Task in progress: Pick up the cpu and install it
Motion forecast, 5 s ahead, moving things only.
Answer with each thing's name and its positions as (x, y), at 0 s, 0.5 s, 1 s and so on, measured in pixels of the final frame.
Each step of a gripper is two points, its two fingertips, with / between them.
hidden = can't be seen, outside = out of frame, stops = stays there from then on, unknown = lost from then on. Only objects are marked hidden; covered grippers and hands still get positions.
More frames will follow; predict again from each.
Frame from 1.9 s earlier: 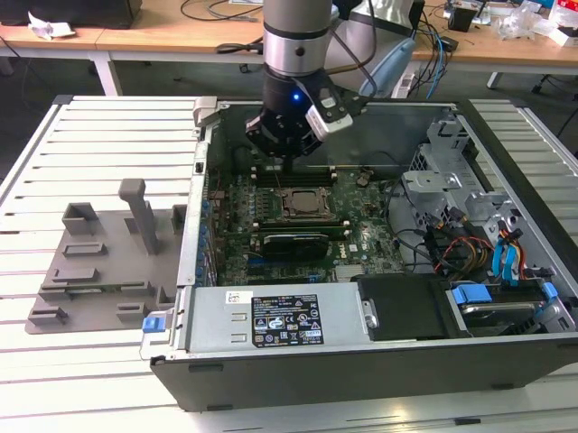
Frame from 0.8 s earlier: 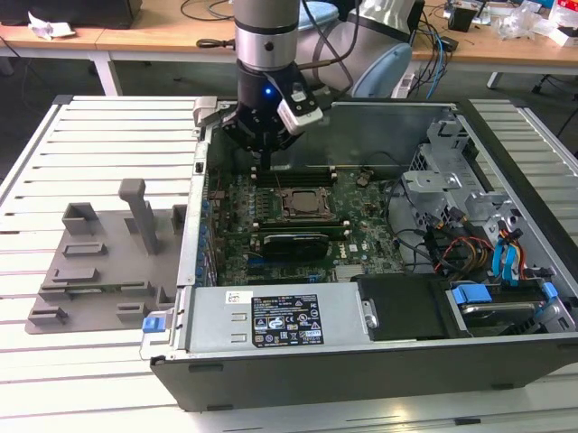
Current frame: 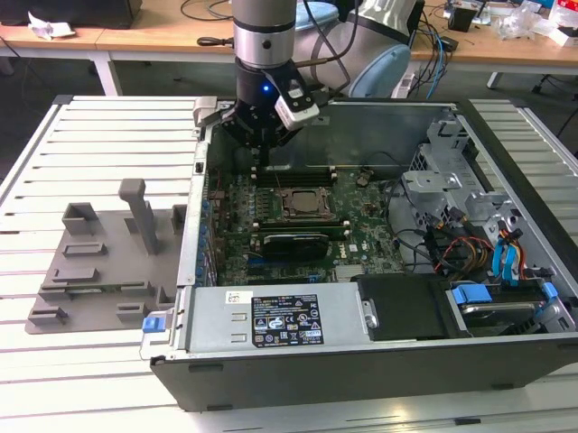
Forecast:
thin metal CPU socket lever: (277, 178) (278, 178) (279, 178) (293, 179) (301, 180) stops
gripper: (265, 166)/(264, 166) (265, 166)/(265, 166) (272, 166)/(272, 166) (282, 166)/(281, 166) (288, 166)/(288, 166) (294, 166)/(293, 166) (297, 166)/(296, 166) (298, 168)/(298, 168) (300, 171)/(299, 171) (301, 177)/(300, 177) (301, 179)/(300, 179)

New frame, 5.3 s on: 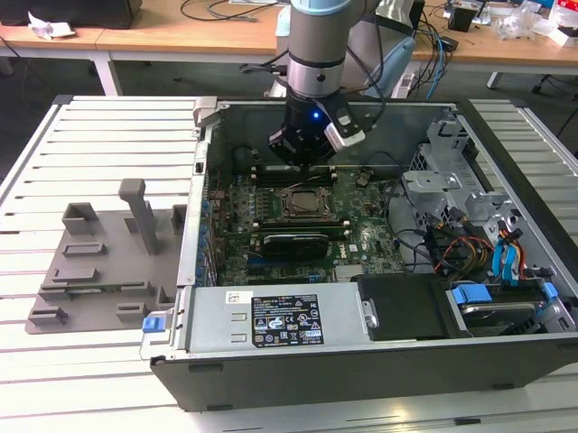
gripper: (302, 180)/(302, 180) (307, 185)/(306, 185) (311, 187)/(310, 187) (311, 188)/(311, 188) (313, 188)/(312, 188) (314, 185)/(313, 186) (314, 187)/(314, 187) (314, 189)/(314, 189) stops

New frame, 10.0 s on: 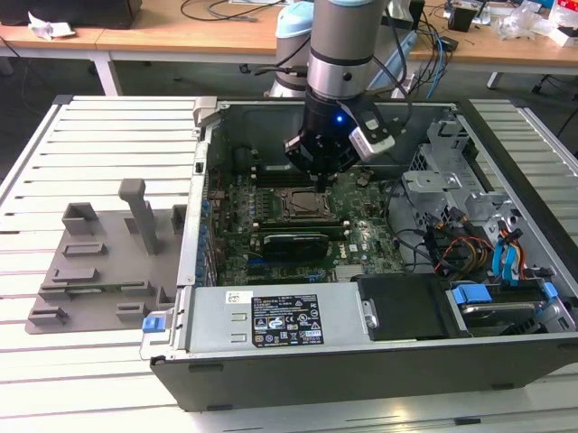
gripper: (320, 192)/(320, 192) (320, 200)/(320, 200) (317, 210)/(317, 210) (310, 211)/(310, 211) (305, 211)/(305, 211) (300, 217)/(300, 217) (298, 220)/(297, 220) (297, 221)/(297, 221) (294, 221)/(294, 221) (288, 220)/(288, 220) (282, 220)/(282, 220)

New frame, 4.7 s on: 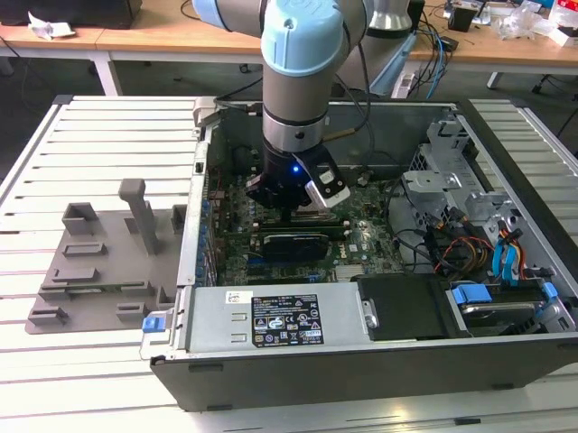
gripper: (285, 220)/(285, 220) (281, 220)/(281, 220) (281, 219)/(280, 219) (281, 215)/(281, 215) (287, 214)/(287, 214) (292, 212)/(292, 212) (296, 209)/(296, 209) (300, 205)/(300, 205) (305, 202)/(305, 202) stops

